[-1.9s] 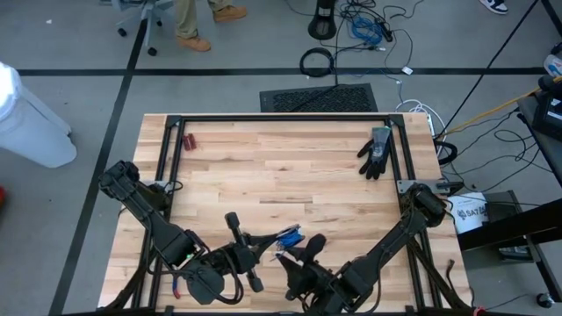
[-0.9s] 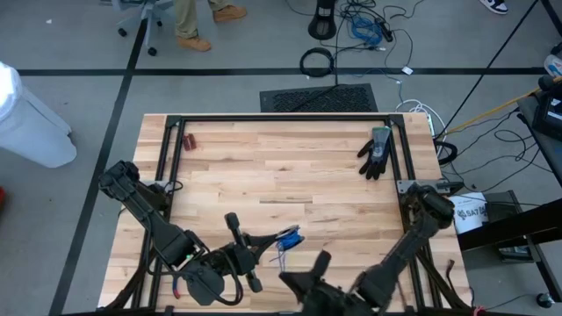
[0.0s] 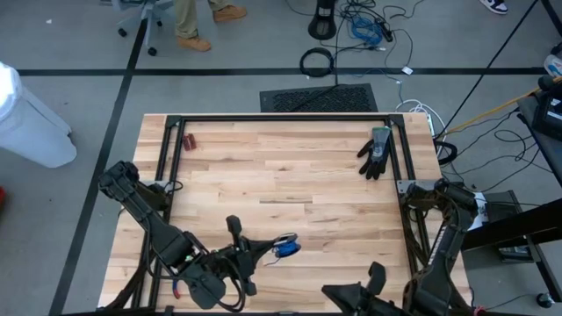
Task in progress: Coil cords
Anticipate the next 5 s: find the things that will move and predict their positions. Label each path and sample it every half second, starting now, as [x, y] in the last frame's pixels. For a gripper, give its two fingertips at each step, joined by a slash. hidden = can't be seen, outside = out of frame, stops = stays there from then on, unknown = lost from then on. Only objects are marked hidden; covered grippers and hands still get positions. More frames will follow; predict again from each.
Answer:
spool of blue wire: [286, 247] [286, 248] [286, 257] [289, 260] [289, 261] [288, 262] [288, 264] [291, 264] [299, 260] [305, 258] [307, 261]
robot's left gripper: [275, 241]/[275, 242] [276, 243]/[276, 243] [277, 251]/[277, 252] [278, 254]/[278, 254] [278, 256]/[278, 256] [278, 257]/[278, 257] [278, 257]/[278, 257] [279, 257]/[279, 260] [278, 244]/[281, 256] [283, 256]/[285, 270] [286, 257]/[288, 271]
robot's right gripper: [324, 289]/[324, 289] [298, 283]/[299, 276] [308, 270]/[308, 259] [297, 258]/[296, 250] [298, 253]/[297, 246] [298, 256]/[297, 249] [294, 257]/[293, 254] [298, 264]/[298, 264] [310, 256]/[310, 256] [314, 252]/[314, 252] [317, 257]/[317, 257]

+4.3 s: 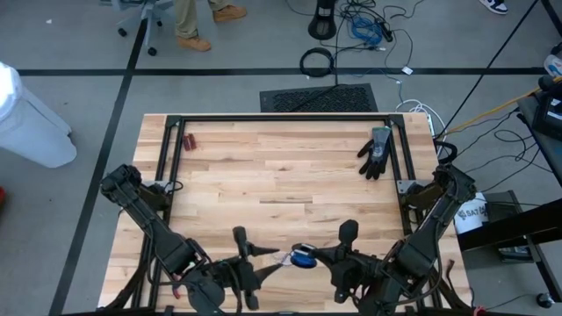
spool of blue wire: [304, 257] [306, 260] [307, 262] [307, 262] [307, 262] [302, 242] [303, 250] [308, 265] [315, 280] [315, 280] [311, 271]
robot's left gripper: [280, 251]/[283, 265] [284, 256]/[287, 269] [290, 259]/[292, 273] [288, 264]/[289, 270] [282, 269]/[282, 269] [288, 273]/[288, 273] [310, 265]/[310, 265] [308, 260]/[308, 260] [288, 255]/[288, 256] [261, 257]/[261, 257] [265, 270]/[265, 271]
robot's right gripper: [313, 252]/[313, 252] [316, 256]/[316, 256] [317, 257]/[317, 257] [317, 257]/[317, 257] [317, 256]/[317, 256] [313, 239]/[313, 239] [313, 240]/[313, 240] [319, 264]/[319, 264] [328, 276]/[328, 276] [328, 285]/[328, 285] [322, 265]/[322, 265]

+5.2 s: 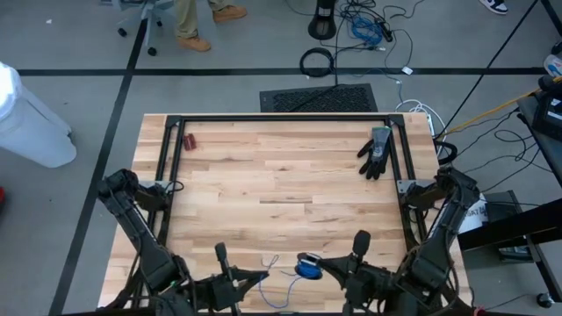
spool of blue wire: [309, 267] [302, 254] [304, 245] [315, 247] [321, 248] [321, 248] [321, 248] [321, 248] [321, 249] [318, 246] [315, 243]
robot's left gripper: [269, 274]/[269, 274] [284, 291]/[284, 291] [303, 304]/[303, 304] [314, 285]/[314, 285] [308, 266]/[309, 284] [288, 264]/[292, 291] [286, 253]/[293, 278] [292, 256]/[299, 283] [296, 256]/[301, 272] [299, 264]/[299, 264] [310, 282]/[310, 282]
robot's right gripper: [318, 261]/[318, 261] [312, 248]/[312, 248] [317, 242]/[317, 242] [334, 243]/[334, 243] [335, 244]/[335, 244] [335, 244]/[335, 244] [335, 244]/[335, 244] [334, 245]/[334, 245] [333, 246]/[333, 246] [332, 247]/[332, 247] [326, 236]/[326, 236]

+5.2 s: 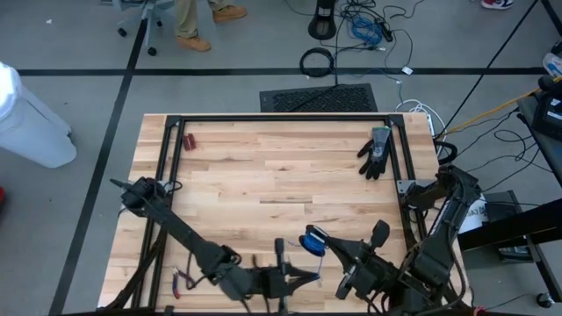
spool of blue wire: [313, 241] [321, 259] [330, 271] [332, 273] [330, 269] [321, 248] [315, 221] [320, 207] [323, 204] [326, 210] [330, 230]
robot's left gripper: [319, 276]/[319, 276] [322, 256]/[323, 256] [298, 238]/[298, 239] [266, 233]/[267, 234] [248, 251]/[249, 252] [259, 284]/[259, 285] [279, 314]/[279, 314] [286, 248]/[287, 259] [282, 245]/[281, 269] [296, 209]/[305, 234] [310, 234]/[312, 262]
robot's right gripper: [326, 240]/[326, 240] [333, 256]/[333, 256] [343, 266]/[343, 266] [345, 269]/[345, 269] [344, 268]/[344, 268] [332, 242]/[332, 242] [323, 219]/[323, 219] [335, 200]/[335, 200] [337, 196]/[337, 196] [334, 205]/[334, 205] [340, 226]/[340, 226]

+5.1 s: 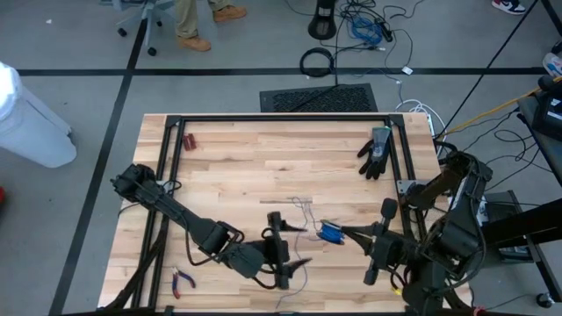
robot's left gripper: [308, 229]/[311, 257] [316, 227]/[321, 253] [318, 222]/[322, 239] [320, 229]/[321, 232] [317, 231]/[318, 237] [316, 228]/[317, 235] [317, 231]/[318, 237] [318, 227]/[319, 233] [318, 227]/[319, 233] [320, 231]/[320, 232] [308, 222]/[308, 222]

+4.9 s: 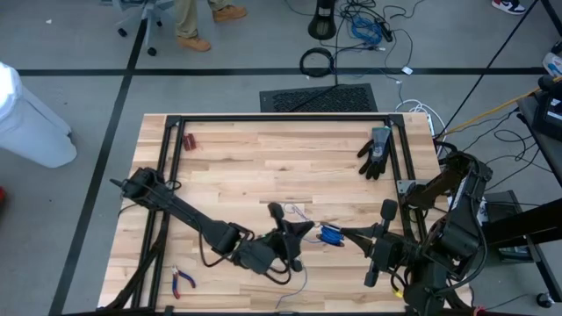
spool of blue wire: [331, 235] [327, 234] [315, 210] [310, 215] [312, 227] [313, 229] [313, 229] [313, 231] [314, 232] stops
robot's left gripper: [313, 223]/[313, 223] [291, 225]/[291, 225] [291, 234]/[291, 234] [299, 266]/[299, 266] [296, 244]/[295, 250] [302, 237]/[302, 254] [312, 240]/[312, 258] [311, 244]/[311, 254] [304, 231]/[304, 232] [283, 214]/[283, 215] [264, 216]/[265, 216]
robot's right gripper: [342, 231]/[342, 231] [340, 230]/[340, 230] [324, 207]/[324, 207] [321, 211]/[321, 211] [323, 225]/[323, 224] [324, 225]/[324, 225] [324, 225]/[324, 225] [325, 227]/[325, 227] [325, 227]/[325, 227] [325, 232]/[325, 232] [326, 227]/[326, 227]

